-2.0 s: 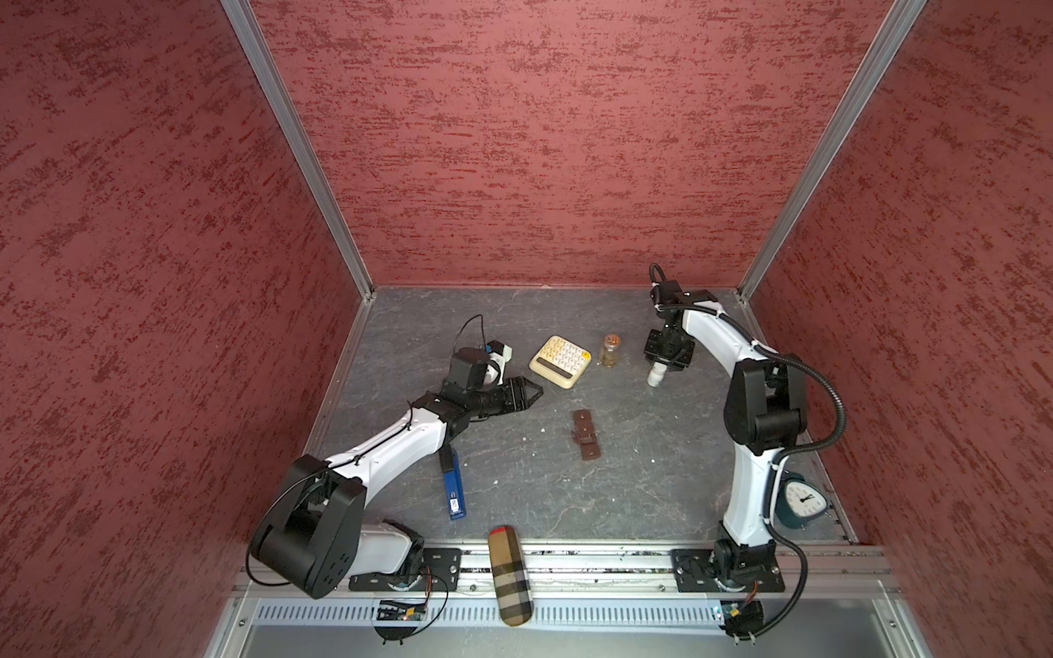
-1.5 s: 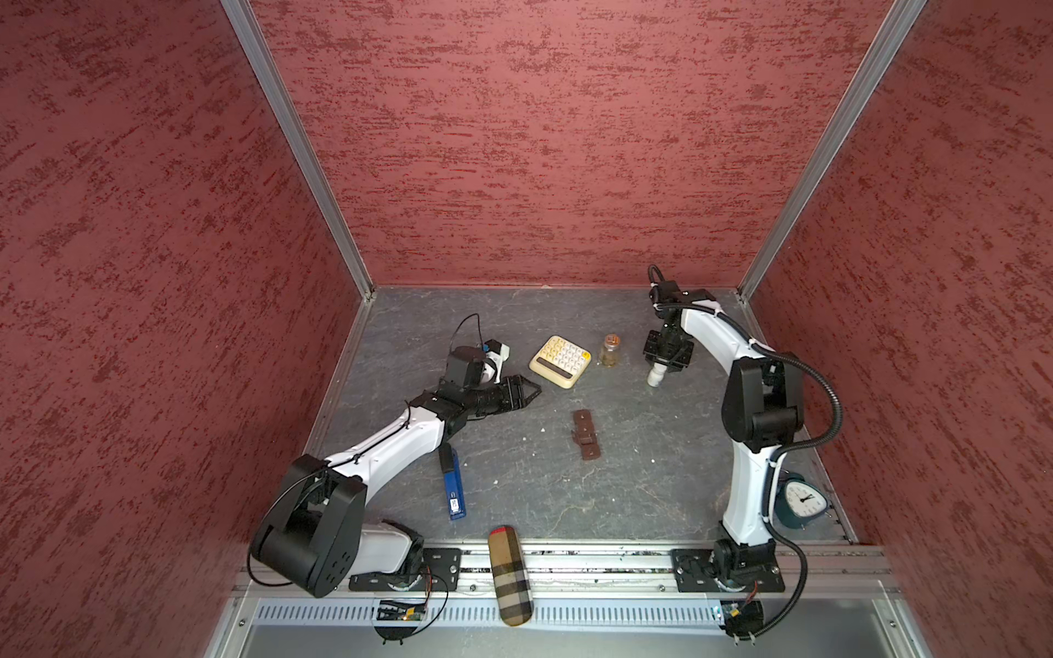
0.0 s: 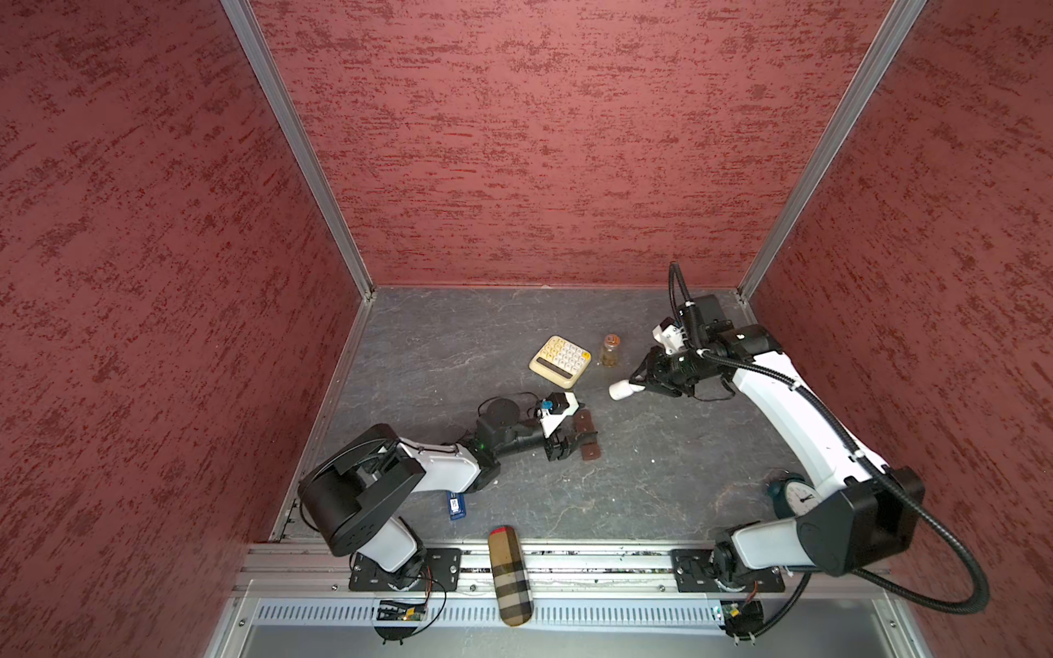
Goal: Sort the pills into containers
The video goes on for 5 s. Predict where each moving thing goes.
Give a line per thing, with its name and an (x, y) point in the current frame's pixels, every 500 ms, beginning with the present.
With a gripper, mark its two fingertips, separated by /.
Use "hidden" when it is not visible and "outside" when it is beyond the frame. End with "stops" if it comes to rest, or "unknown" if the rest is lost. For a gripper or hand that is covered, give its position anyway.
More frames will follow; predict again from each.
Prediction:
white pill bottle: (624, 388) (616, 394) (609, 400) (605, 400) (601, 401) (596, 405) (590, 408) (588, 407) (588, 395) (588, 384) (589, 379)
white bottle cap: (638, 385) (631, 391) (624, 396) (620, 396) (616, 396) (610, 399) (603, 402) (602, 400) (599, 389) (598, 379) (599, 374)
robot's left gripper: (585, 406)/(596, 432) (598, 394)/(608, 423) (599, 387)/(609, 415) (602, 391)/(609, 415) (604, 394)/(609, 412) (603, 394)/(608, 409) (591, 403)/(595, 418) (590, 400)/(594, 415) (586, 392)/(592, 407) (579, 375)/(587, 387) (582, 374)/(590, 386)
robot's right gripper: (631, 381)/(642, 386) (626, 387)/(636, 391) (619, 393)/(629, 397) (614, 391)/(624, 394) (613, 392)/(623, 395) (610, 393)/(620, 395) (597, 404)/(607, 402) (588, 401)/(604, 396) (610, 365)/(629, 368) (608, 361)/(625, 372) (598, 364)/(616, 376)

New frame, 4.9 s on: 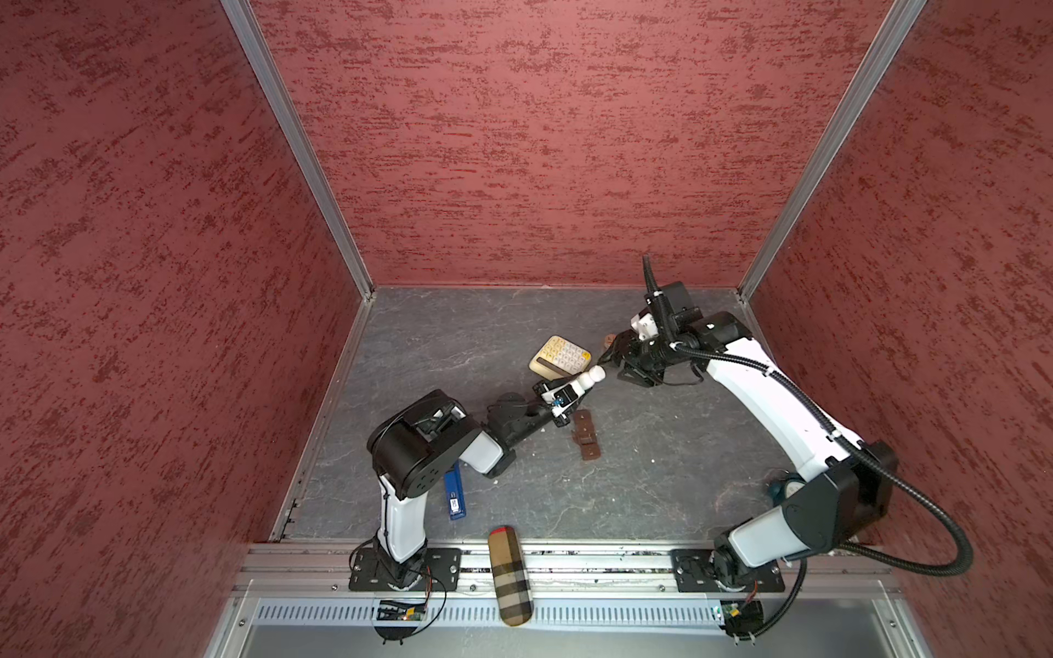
white pill bottle: (589, 378) (587, 380) (586, 384) (581, 395) (582, 397) (584, 399) (585, 397) (586, 394) (587, 391) (587, 381) (587, 378)
robot's left gripper: (581, 374)/(590, 386) (583, 374)/(591, 386) (584, 376)/(592, 389) (584, 391)/(588, 405) (587, 393)/(590, 408) (588, 395)/(592, 409) (587, 392)/(591, 407) (586, 391)/(590, 405) (585, 391)/(589, 405) (581, 377)/(588, 390) (581, 368)/(589, 381)
robot's right gripper: (600, 363)/(617, 375) (593, 370)/(609, 380) (593, 375)/(603, 380) (591, 393)/(601, 392) (594, 400)/(606, 394) (594, 400)/(612, 391) (598, 400)/(616, 391) (603, 401)/(622, 391) (613, 400)/(634, 390) (608, 372)/(624, 373) (601, 358)/(618, 368)

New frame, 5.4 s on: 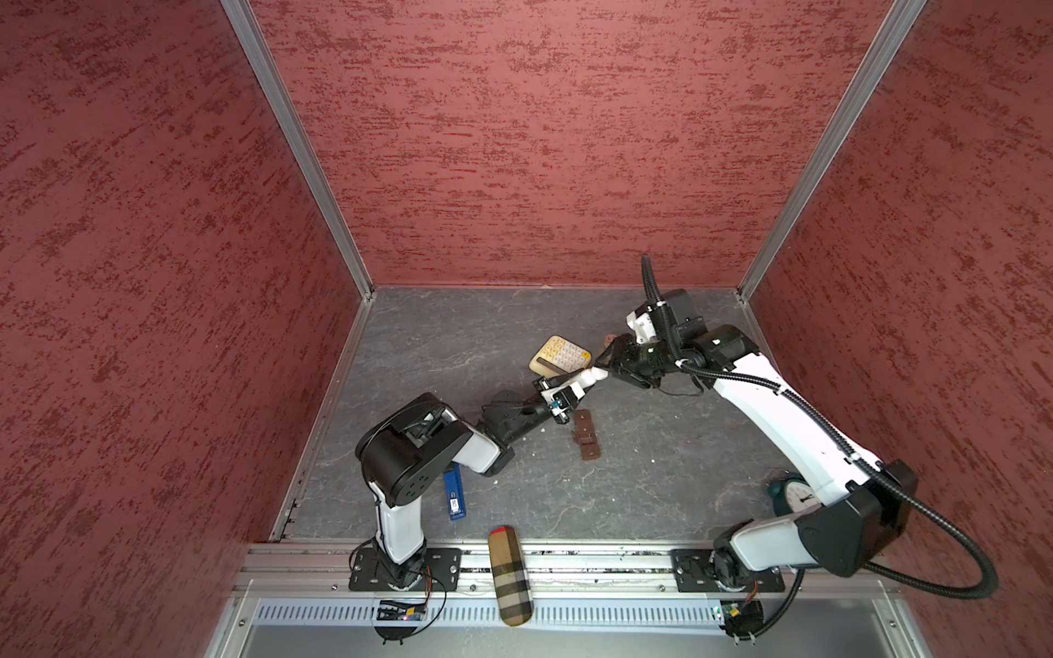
white pill bottle: (587, 378) (587, 380) (587, 380) (589, 385) (594, 396) (584, 405) (579, 411) (576, 417) (576, 418) (575, 424) (574, 429)
white bottle cap: (601, 373) (601, 375) (601, 375) (602, 380) (610, 382) (634, 393) (643, 413) stops
robot's left gripper: (583, 370)/(591, 383) (584, 370)/(592, 383) (584, 371)/(592, 383) (587, 377)/(594, 391) (589, 390)/(596, 404) (579, 399)/(585, 414) (572, 406)/(579, 421) (569, 413)/(576, 428) (568, 414)/(575, 429) (567, 417)/(573, 432) (564, 426)/(569, 440)
robot's right gripper: (597, 363)/(613, 372) (596, 367)/(609, 374) (597, 368)/(607, 374) (599, 377)/(609, 379) (607, 382)/(615, 378) (632, 382)/(643, 382) (640, 413)/(653, 414) (637, 413)/(651, 414) (634, 404)/(651, 406) (630, 388)/(646, 391) (625, 409)/(639, 412)

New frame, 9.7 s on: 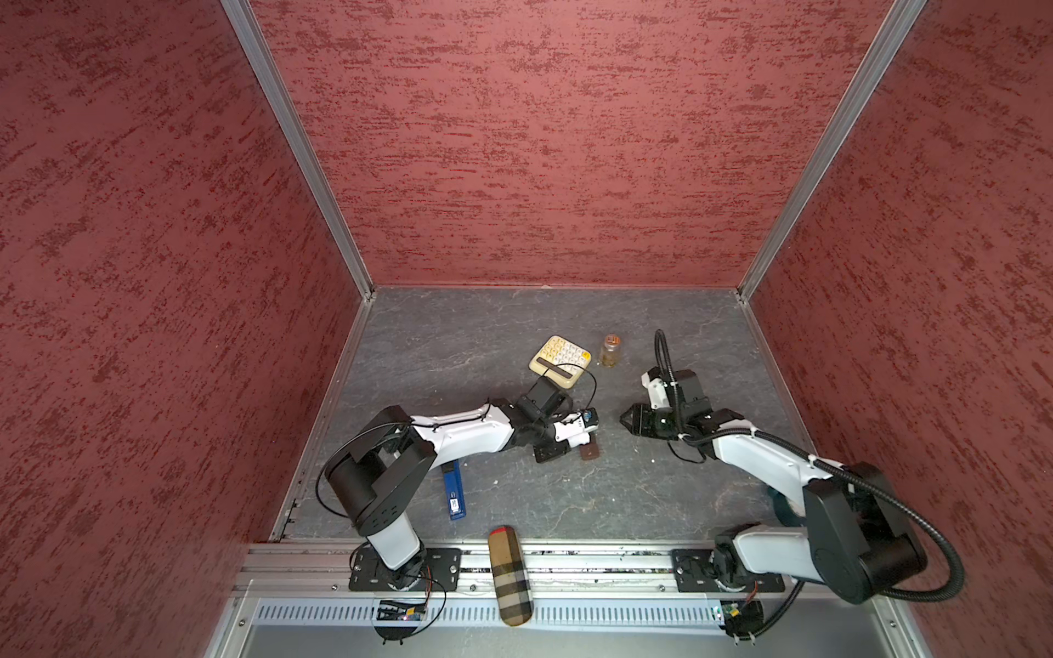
robot's right gripper: (621, 419)/(635, 421) (620, 419)/(635, 422) (621, 421)/(635, 423) (616, 426)/(629, 427) (615, 427)/(627, 428) (616, 439)/(625, 440) (617, 446)/(626, 447) stops

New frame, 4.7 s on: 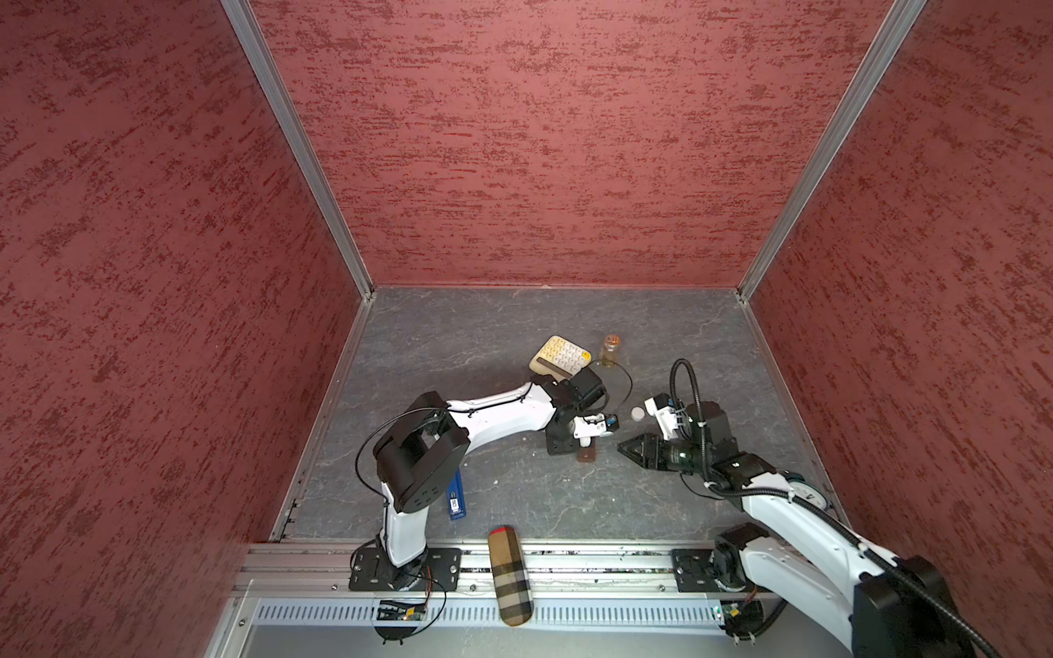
white pill bottle: (582, 438) (584, 438) (584, 438) (584, 438) (584, 438) (584, 438) (582, 436) (579, 433) (572, 422) (579, 393) (578, 381)
robot's left gripper: (565, 434)/(567, 448) (566, 432)/(567, 446) (567, 431)/(568, 445) (566, 433)/(566, 447) (566, 432)/(567, 446) (567, 430)/(568, 444) (564, 431)/(566, 445) (562, 428)/(564, 443) (561, 418)/(565, 431) (576, 391)/(584, 405) (581, 370)/(590, 384)
robot's right gripper: (618, 448)/(626, 449) (618, 448)/(627, 450) (618, 448)/(627, 450) (618, 448)/(627, 450) (618, 448)/(627, 450) (618, 448)/(627, 450) (619, 449)/(628, 450) (619, 446)/(628, 448) (623, 430)/(632, 432) (629, 403)/(641, 406) (638, 391)/(654, 396)

